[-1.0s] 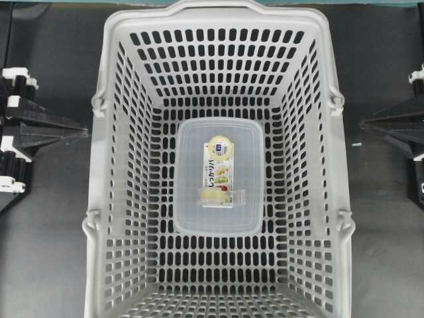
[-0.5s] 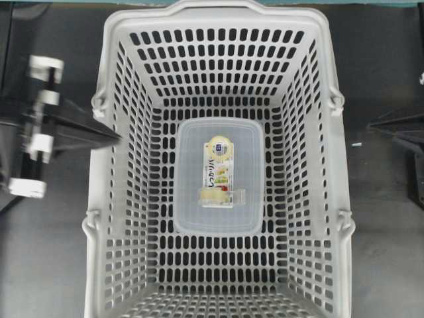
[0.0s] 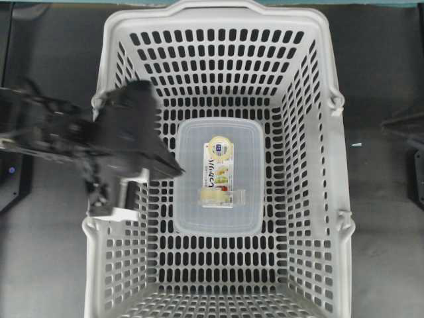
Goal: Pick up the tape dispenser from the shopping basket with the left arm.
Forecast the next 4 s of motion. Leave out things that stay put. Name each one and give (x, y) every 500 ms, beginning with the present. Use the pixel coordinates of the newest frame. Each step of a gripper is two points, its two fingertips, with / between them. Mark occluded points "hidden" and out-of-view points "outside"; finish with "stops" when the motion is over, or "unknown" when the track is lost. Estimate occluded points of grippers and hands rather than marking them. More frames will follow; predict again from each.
clear tape dispenser with yellowish tape: (222, 196) (222, 196) (224, 187) (225, 178) (227, 171) (228, 168) (229, 165) (227, 172) (227, 172)
left gripper: (184, 174)/(184, 170) (207, 206)/(208, 166) (211, 197)/(211, 165) (214, 188)/(215, 164) (217, 180)/(217, 162) (216, 177)/(216, 158) (216, 175)/(216, 155) (217, 181)/(217, 163) (217, 181)/(217, 163)
right gripper: (381, 122)/(382, 127) (382, 105)/(387, 147) (383, 105)/(388, 147) (384, 105)/(389, 147) stops

